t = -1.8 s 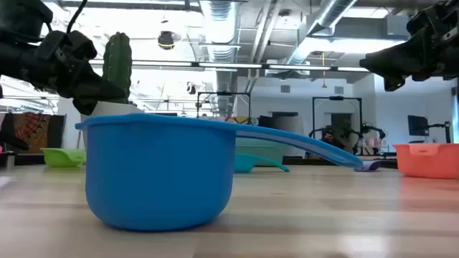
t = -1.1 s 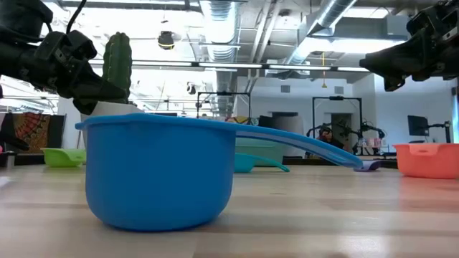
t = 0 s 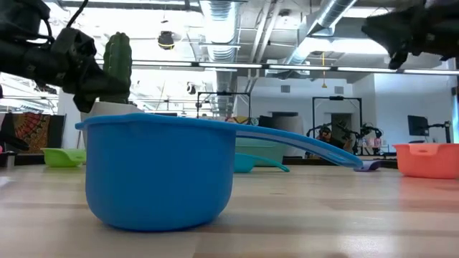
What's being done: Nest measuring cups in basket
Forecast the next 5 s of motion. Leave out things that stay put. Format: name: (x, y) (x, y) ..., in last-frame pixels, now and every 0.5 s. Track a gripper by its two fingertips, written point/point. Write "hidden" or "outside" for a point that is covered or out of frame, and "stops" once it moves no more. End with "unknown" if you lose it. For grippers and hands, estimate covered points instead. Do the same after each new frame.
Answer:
robot's left gripper: (129, 90)/(129, 90) (133, 68)/(133, 68) (137, 53)/(137, 44) (161, 70)/(163, 63) (176, 93)/(181, 87) (164, 128)/(171, 121) (180, 103)/(182, 94) (193, 82)/(195, 71) (160, 120)/(164, 107) (7, 94)/outside outside
robot's right gripper: (365, 22)/(361, 31) (358, 38)/(360, 46) (344, 49)/(347, 58) (328, 66)/(336, 73) (324, 91)/(331, 95) (306, 100)/(311, 100) (314, 104)/(319, 107) (358, 121)/(364, 125) (356, 104)/(362, 107) (335, 104)/(340, 106) (331, 120)/(335, 121)

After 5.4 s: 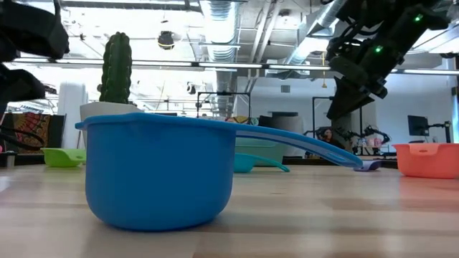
pink measuring cup: (1, 150) (1, 145) (23, 117) (117, 78) (161, 82) (201, 82) (224, 62) (248, 42) (275, 24) (297, 15) (300, 14)
robot's left gripper: outside outside (25, 126)/(24, 126) (148, 82)/(148, 82) (202, 85)/(202, 85) (209, 82)/(209, 82) (206, 62)/(206, 64) (210, 40)/(217, 39) (253, 21)/(260, 13) (288, 5)/outside (286, 16)/(292, 3)
robot's right gripper: (327, 117)/(332, 119) (324, 115)/(328, 116) (320, 108)/(325, 110) (275, 40)/(276, 53) (231, 50)/(234, 81) (221, 73)/(222, 91) (219, 81)/(219, 82) (256, 46)/(257, 46) (284, 34)/(284, 35) (315, 14)/(315, 15) (310, 19)/(310, 20)

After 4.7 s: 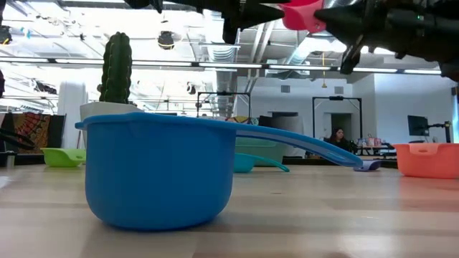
pink measuring cup: (302, 12) (299, 15) (293, 17) (308, 27) (354, 49) (401, 67) (407, 104) (405, 110) (403, 117) (412, 106) (415, 104)
robot's left gripper: (286, 12)/outside (295, 25)/(301, 13) (300, 21)/(300, 20) (295, 39)/(295, 39) (316, 54)/(316, 53) (411, 56)/(411, 56) (411, 104)/(411, 104) (412, 108)/(412, 108) (410, 116)/(410, 116) (420, 101)/(420, 101) (415, 100)/(415, 100)
robot's right gripper: (315, 13)/(315, 14) (307, 20)/(306, 20) (302, 22)/(302, 23) (330, 14)/(323, 30) outside outside outside outside outside/(394, 7) (408, 56)/(405, 61) (403, 82)/(395, 83)

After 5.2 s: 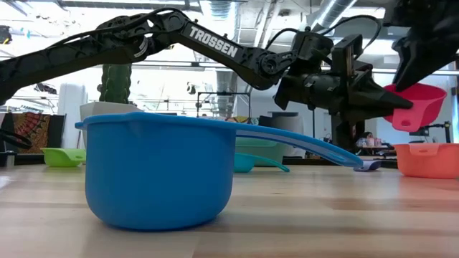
pink measuring cup: (414, 106) (416, 105) (420, 101) (412, 116) (417, 124) (419, 134) (422, 144) (424, 153) stops
robot's left gripper: (415, 100)/(415, 100) (413, 103)/(414, 99) (415, 100)/(415, 100) (414, 110)/(414, 110) (418, 115)/(418, 115) (421, 115)/(422, 114) (416, 124)/(423, 110) (410, 118)/(416, 103) (388, 106)/(393, 102) (373, 74)/(379, 72) (267, 84)/(270, 85)
robot's right gripper: (398, 92)/(393, 91) (403, 93)/(402, 93) (408, 90)/(407, 90) (412, 91)/(412, 92) (409, 90)/(410, 92) (408, 90)/(409, 91) (407, 90)/(409, 91) (412, 86)/(414, 89) (426, 69)/(425, 76) outside/(451, 75) (443, 60)/(433, 70)

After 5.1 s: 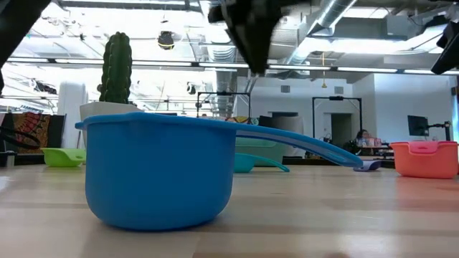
robot's left gripper: (261, 70)/(263, 71) outside outside outside outside (287, 37)/(290, 31) (266, 75)/(269, 71) (231, 101)/(233, 100) (205, 99)/(206, 96) (169, 118)/(166, 108) (108, 130)/(97, 119)
robot's right gripper: (444, 61)/(434, 71) (452, 60)/(440, 70) (444, 61)/(433, 70) (448, 60)/(437, 70) outside/(446, 69) outside/(458, 84) outside (383, 74)/(378, 83) (433, 101)/(425, 111) (266, 77)/(267, 100) (174, 113)/(183, 129)

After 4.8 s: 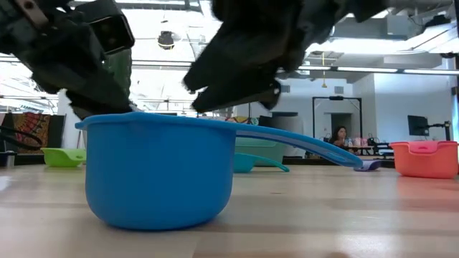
large blue measuring cup: (172, 167) (189, 161) (204, 150) (220, 102) (219, 80) (218, 67) (237, 55) (295, 55) (341, 68) (378, 88) (408, 105)
robot's left gripper: (135, 118)/(127, 106) (87, 138)/(74, 127) (110, 134)/(104, 126) (176, 66)/(176, 56) (188, 83)/(187, 73) (213, 73)/(213, 71) (219, 70)/(219, 70) (246, 66)/(246, 66) (370, 60)/(370, 60) (420, 85)/(420, 85) (405, 103)/(405, 103)
robot's right gripper: (192, 85)/(200, 109) (174, 154)/(181, 161) (208, 153)/(211, 153) (243, 100)/(246, 101) (236, 86)/(240, 88) (238, 72)/(240, 73) (256, 48)/(267, 54) outside outside outside outside

